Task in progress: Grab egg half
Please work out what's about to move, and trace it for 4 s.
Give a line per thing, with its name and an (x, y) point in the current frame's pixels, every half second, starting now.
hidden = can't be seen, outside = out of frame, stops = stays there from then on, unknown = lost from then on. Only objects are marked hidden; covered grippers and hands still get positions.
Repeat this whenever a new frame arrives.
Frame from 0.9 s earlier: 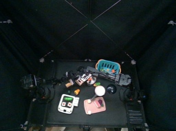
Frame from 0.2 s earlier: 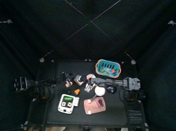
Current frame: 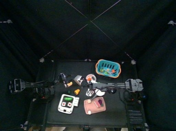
robot's left gripper: (72, 79) (69, 85) (70, 92) (73, 96) (81, 99) (86, 102) (88, 102) stops
robot's right gripper: (90, 90) (88, 97) (90, 97) (94, 93) (97, 90) stops

